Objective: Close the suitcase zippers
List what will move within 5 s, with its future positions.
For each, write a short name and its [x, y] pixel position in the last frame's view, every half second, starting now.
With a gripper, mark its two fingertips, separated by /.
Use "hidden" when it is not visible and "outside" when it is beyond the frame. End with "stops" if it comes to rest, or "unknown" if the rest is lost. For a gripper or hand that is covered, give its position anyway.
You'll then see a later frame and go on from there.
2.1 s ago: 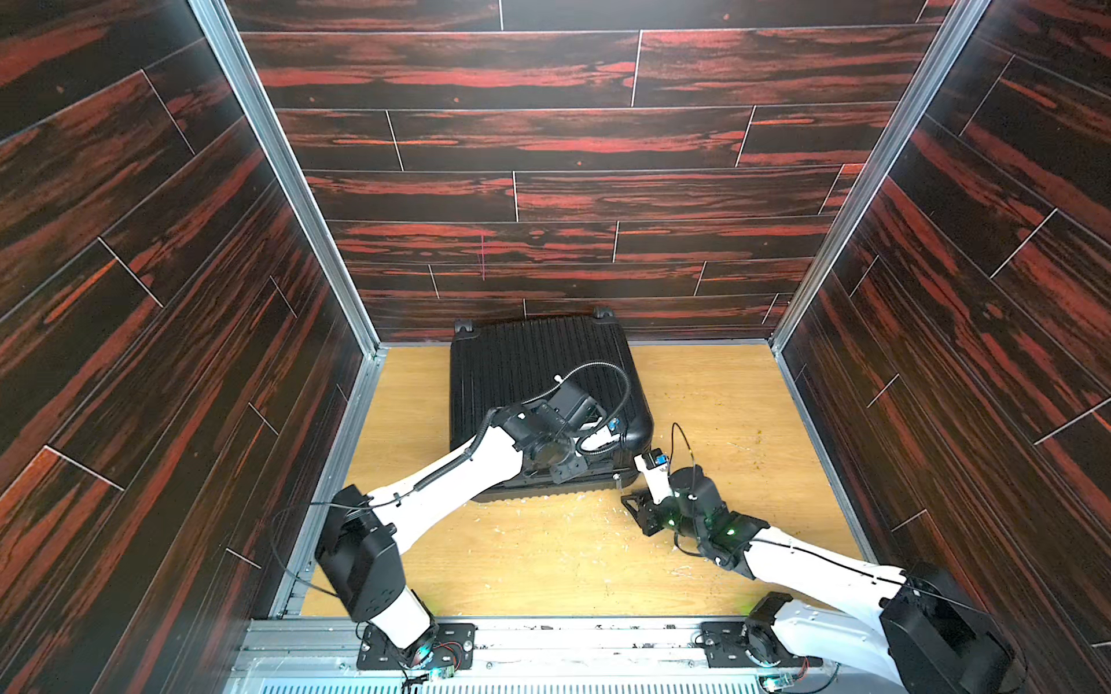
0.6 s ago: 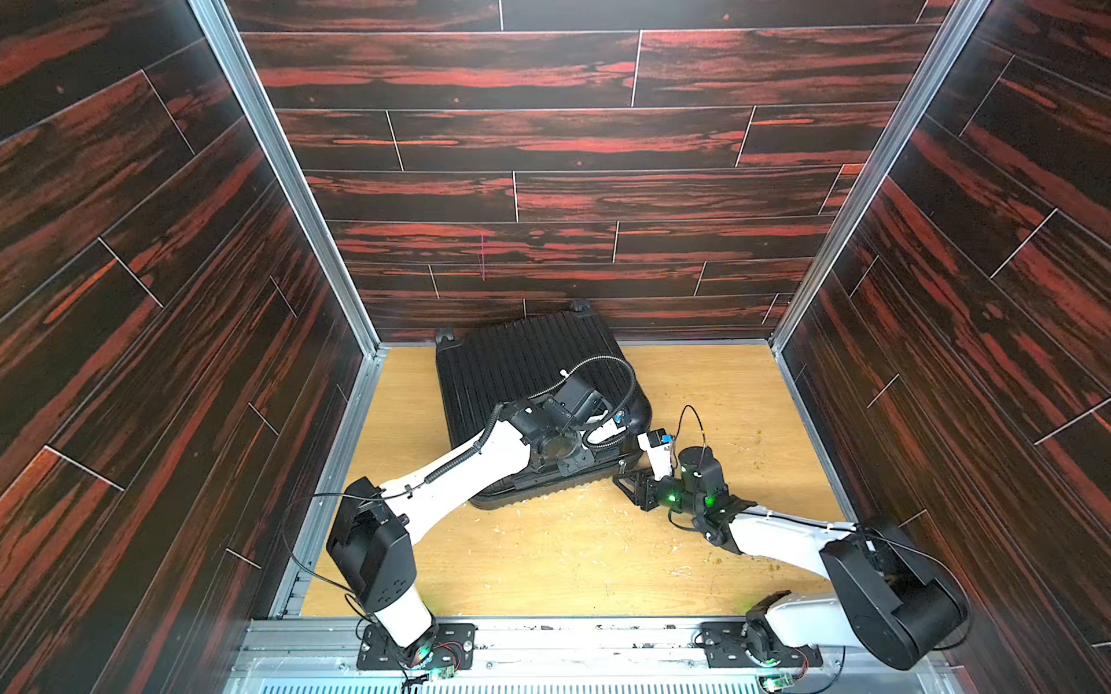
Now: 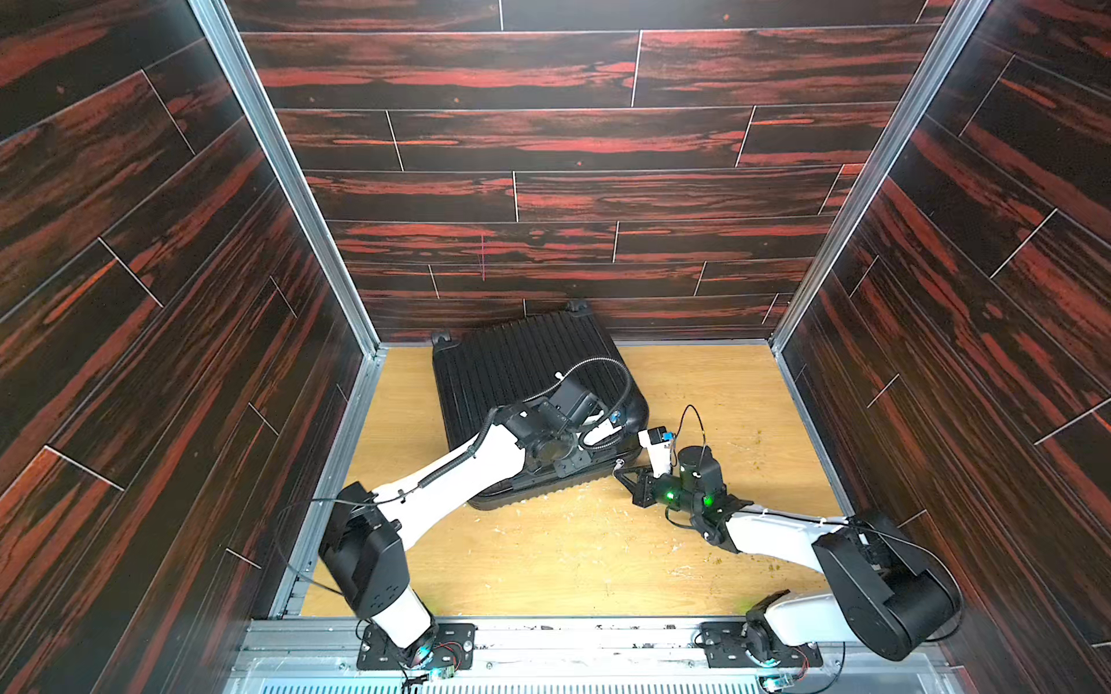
black hard-shell suitcase: [535, 404] [535, 404] [535, 403] [535, 403] [535, 403] [537, 405] [542, 406] [550, 404] [556, 401] stops
robot's left gripper: [575, 438]/[581, 452] [554, 443]/[561, 459] [552, 442]/[559, 458] [551, 442]/[558, 458] [546, 445]/[553, 463] [553, 451]/[558, 463] [561, 444]/[566, 456] [574, 443]/[580, 454] [594, 425]/[603, 435] [595, 423]/[604, 433] [620, 406]/[629, 413]
robot's right gripper: [616, 470]/[616, 470] [610, 469]/[614, 468] [608, 468]/[615, 467] [610, 466]/[611, 466] [613, 468]/[613, 468] [619, 470]/[619, 470] [612, 474]/[612, 474] [607, 479]/[607, 479] [595, 478]/[595, 478] [595, 476]/[595, 476] [576, 498]/[576, 498]

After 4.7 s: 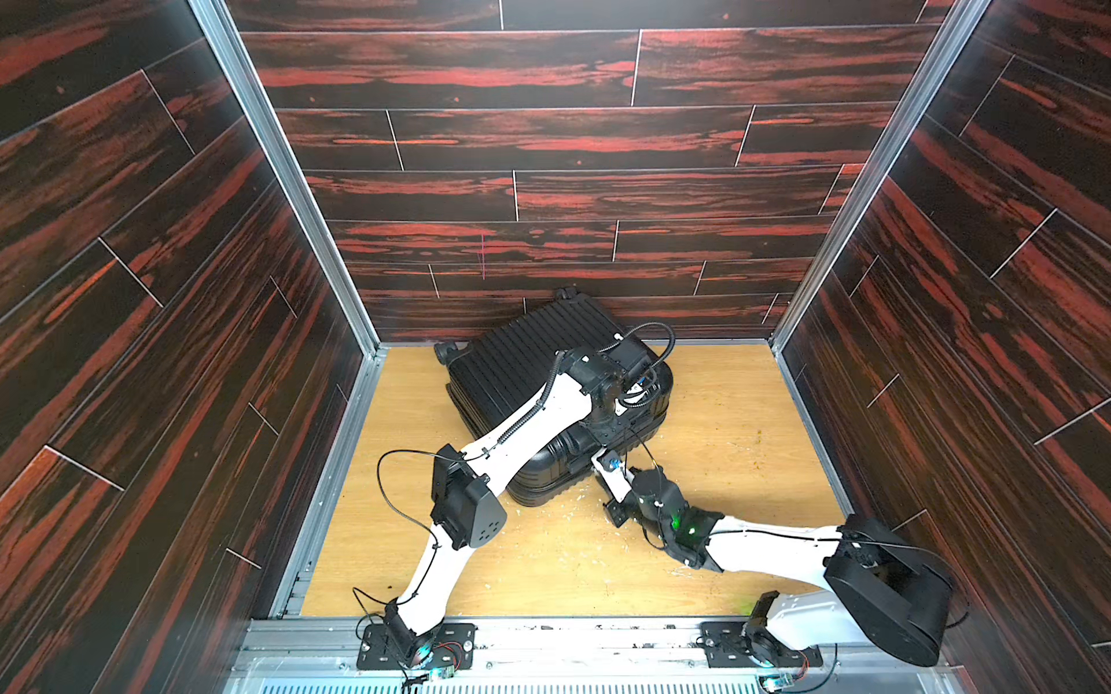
robot's left gripper: [596, 423]/[605, 433] [620, 403]/[630, 410] [626, 393]/[642, 402] [576, 321]/[602, 332] [442, 319]/[461, 317] [455, 345]/[472, 343] [452, 379]/[464, 378] [451, 411]/[463, 408] [454, 444]/[474, 442] [443, 427]/[474, 450] [465, 448]/[484, 476]
robot's right gripper: [594, 478]/[594, 478] [572, 496]/[572, 496] [566, 497]/[566, 497] [567, 500]/[567, 500] [568, 500]/[568, 500] [571, 500]/[571, 500] [596, 508]/[597, 508] [636, 478]/[636, 478] [650, 443]/[650, 443] stops

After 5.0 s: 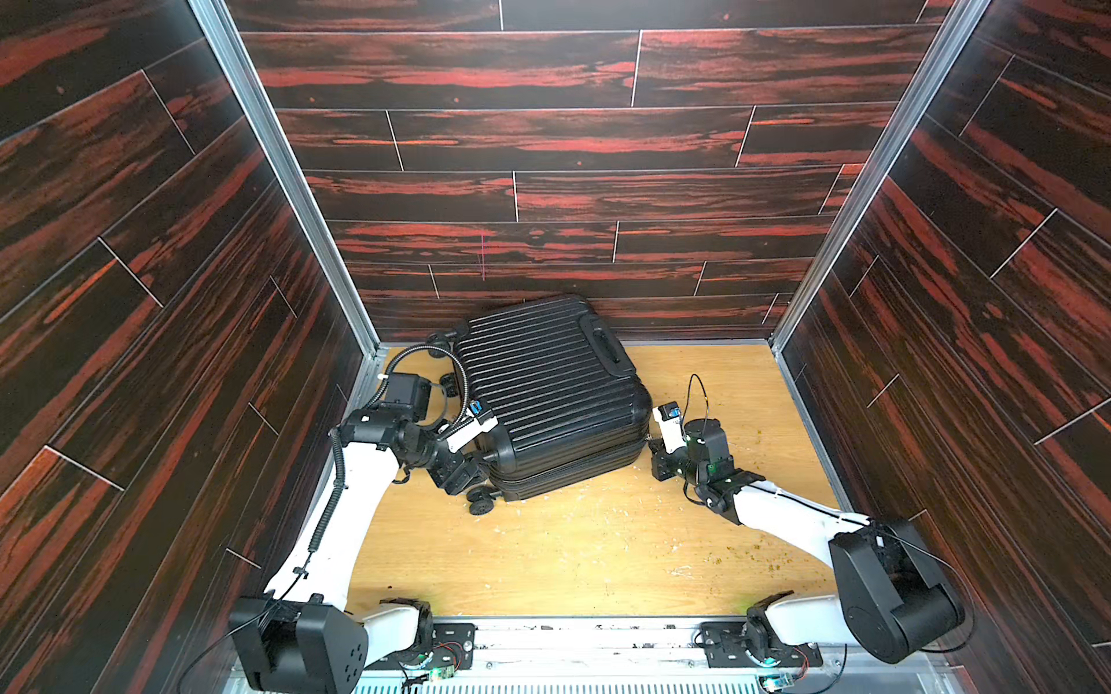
robot's left gripper: [465, 448]/[484, 476] [476, 456]/[487, 477] [477, 456]/[487, 472] [483, 458]/[497, 472] [499, 471]/[516, 480] [527, 464]/[544, 469] [536, 453]/[554, 458] [553, 450]/[570, 454] [536, 421]/[577, 434] [410, 390]/[459, 390] [391, 395]/[430, 398]
robot's right gripper: [649, 441]/[649, 441] [649, 441]/[649, 441] [649, 443]/[649, 443] [633, 453]/[633, 453] [610, 451]/[610, 451] [594, 457]/[594, 457] [585, 467]/[585, 467] [579, 476]/[579, 476] stops

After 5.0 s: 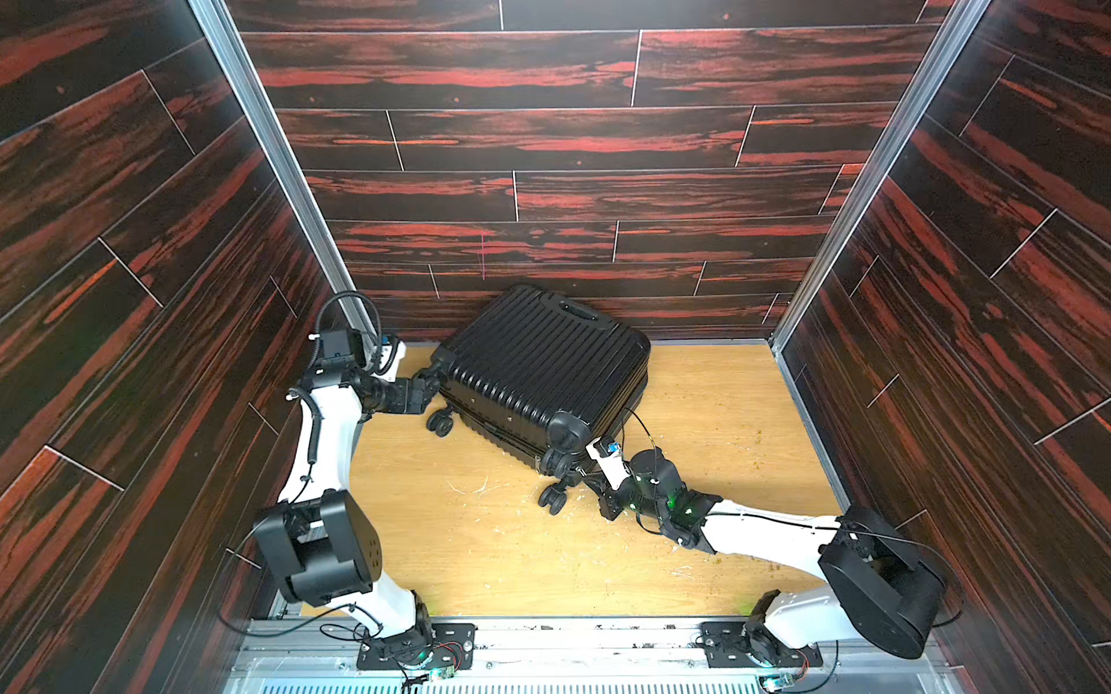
black hard-shell suitcase: [540, 382] [540, 382] [540, 382] [522, 388] [509, 394] stops
robot's left gripper: [391, 395]/[430, 398] [412, 386]/[438, 394] [424, 392]/[438, 395] [421, 436]/[439, 432] [423, 473]/[443, 465] [381, 442]/[426, 443] [482, 404]/[513, 436] [538, 394]/[554, 434] [546, 391]/[560, 430] [544, 389]/[562, 426] [548, 385]/[570, 420]
robot's right gripper: [583, 476]/[584, 476] [583, 476]/[583, 476] [584, 476]/[584, 476] [603, 456]/[603, 456] stops

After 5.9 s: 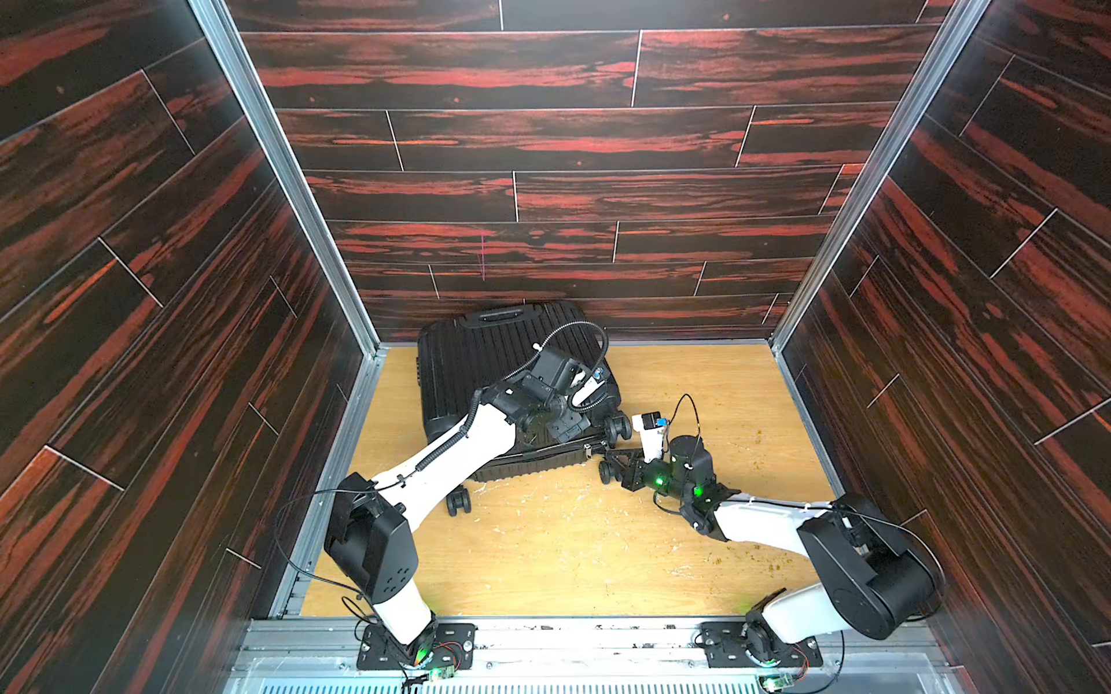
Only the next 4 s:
robot's left gripper: [554, 384]/[577, 417] [556, 382]/[579, 414] [567, 364]/[598, 396] [392, 358]/[443, 345] [346, 479]/[389, 454] [377, 463]/[420, 448] [386, 448]/[428, 435] stops
robot's right gripper: [605, 452]/[605, 452] [602, 451]/[603, 451] [596, 469]/[605, 465] [646, 447]/[663, 445] [723, 418]/[744, 422] [721, 434]/[743, 436] [729, 428]/[752, 430] [729, 418]/[771, 425] [728, 422]/[769, 429]

